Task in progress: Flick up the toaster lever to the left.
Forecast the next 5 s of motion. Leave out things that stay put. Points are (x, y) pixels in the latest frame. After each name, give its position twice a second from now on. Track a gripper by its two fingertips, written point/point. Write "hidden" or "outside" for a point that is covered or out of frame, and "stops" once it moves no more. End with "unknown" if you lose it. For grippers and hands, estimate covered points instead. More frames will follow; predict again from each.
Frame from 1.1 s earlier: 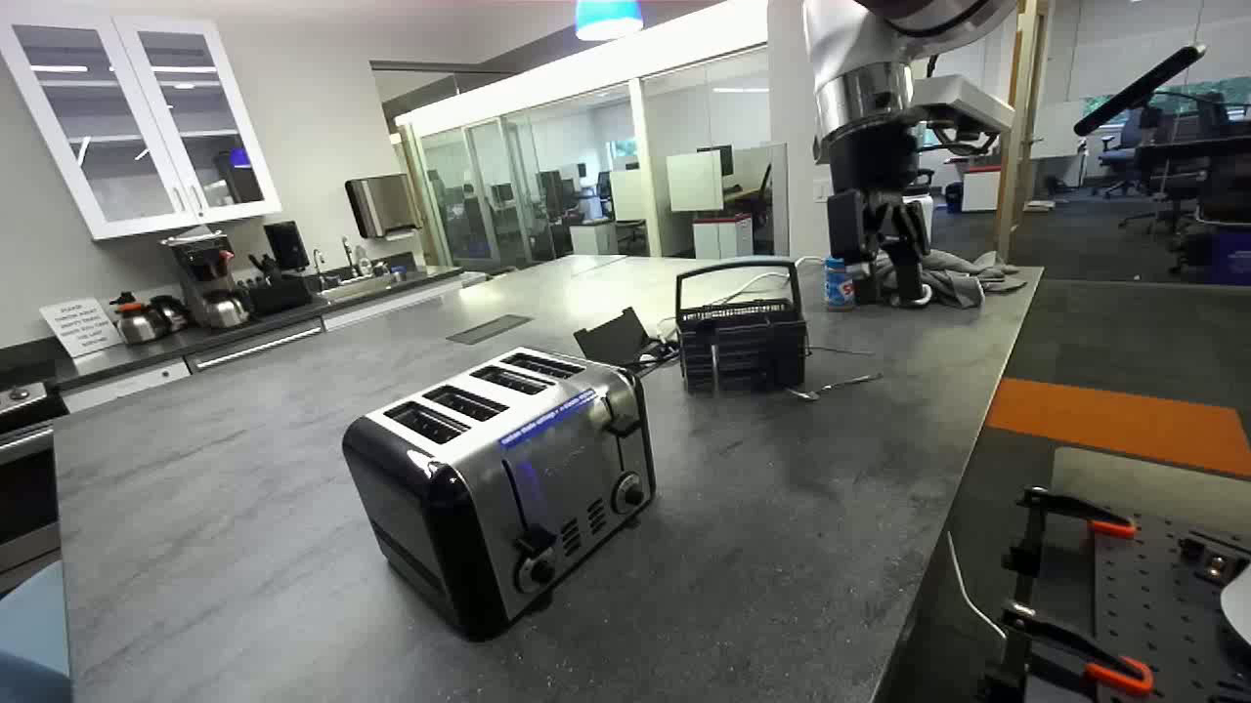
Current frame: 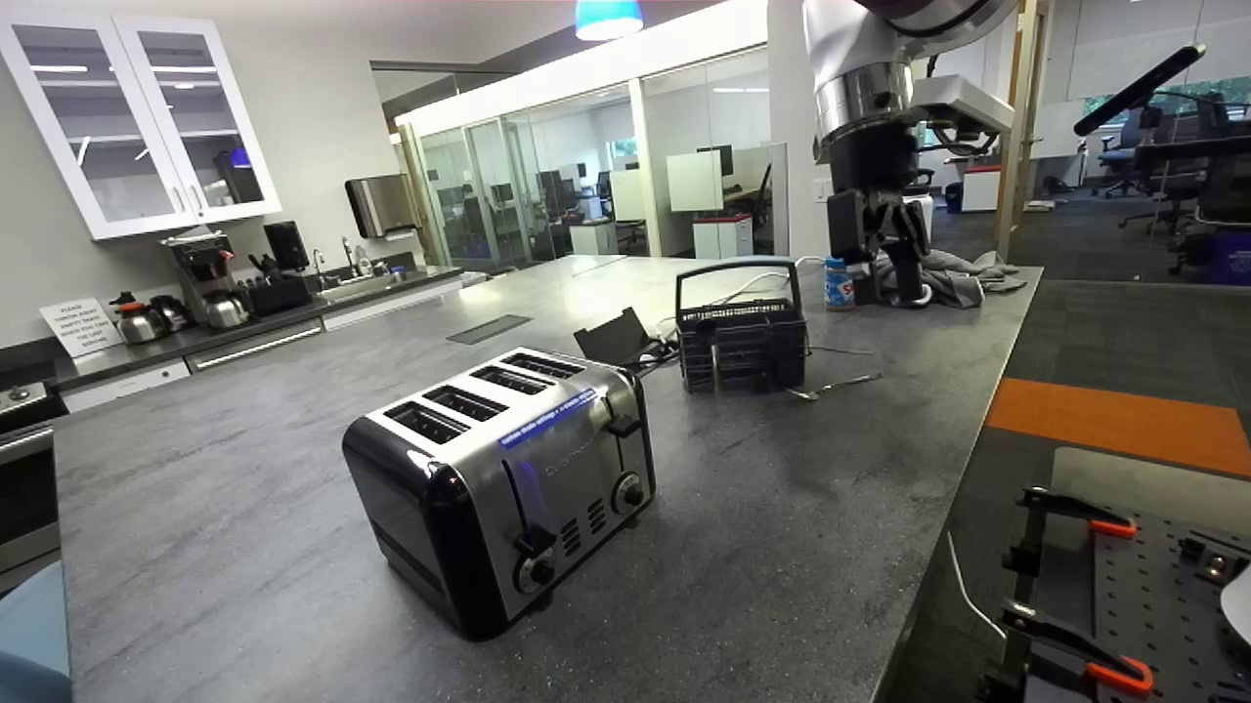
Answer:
gripper: (907, 301)/(868, 304) (878, 311)/(838, 316) (817, 352)/(763, 369) (776, 377)/(718, 403) (741, 391)/(677, 415) (689, 426)/(647, 446) (648, 448)/(647, 448) (637, 478)/(637, 478) (627, 523)/(626, 523) (625, 535)/(624, 536) (617, 522)/(617, 522)

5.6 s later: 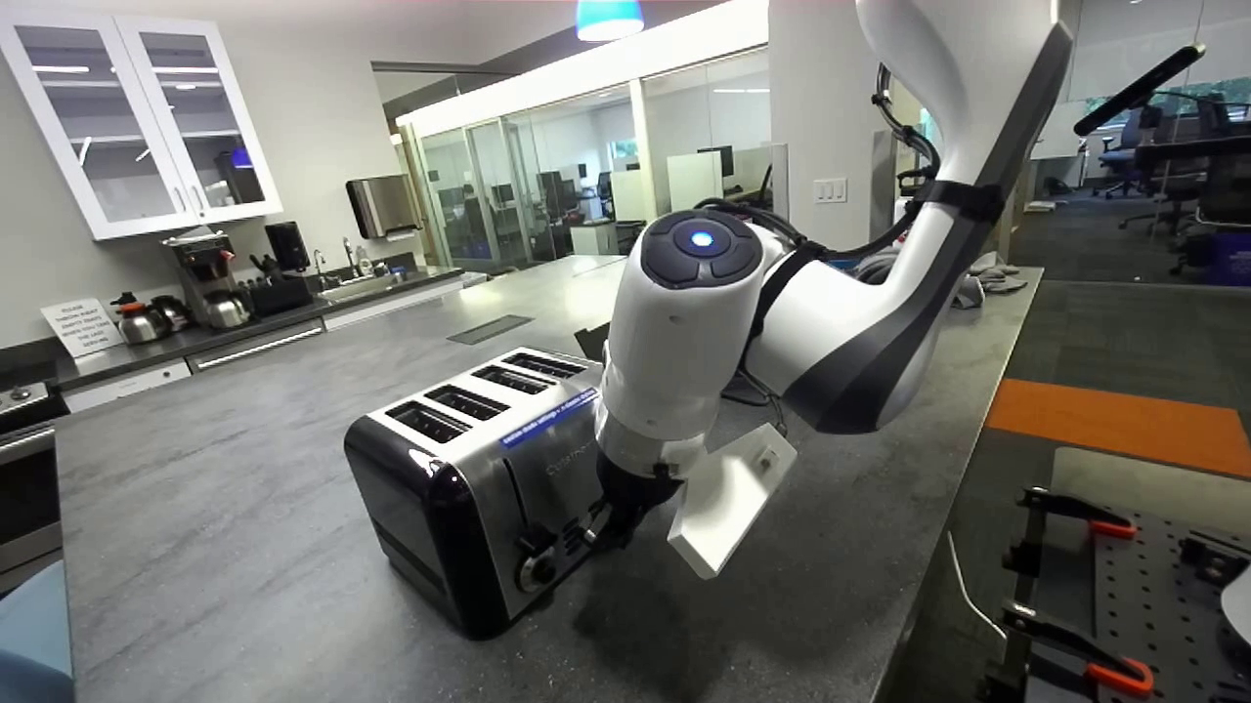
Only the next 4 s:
black toaster lever: (536, 541) (536, 541) (536, 541) (536, 541) (528, 508) (521, 479) (524, 487) stops
gripper: (620, 538)/(619, 538) (610, 542)/(609, 542) (600, 551)/(600, 551) (589, 554)/(589, 555) (586, 554)/(585, 554) (585, 555)/(585, 555) (590, 559)/(590, 559) (612, 532)/(611, 533) (617, 473)/(616, 474)

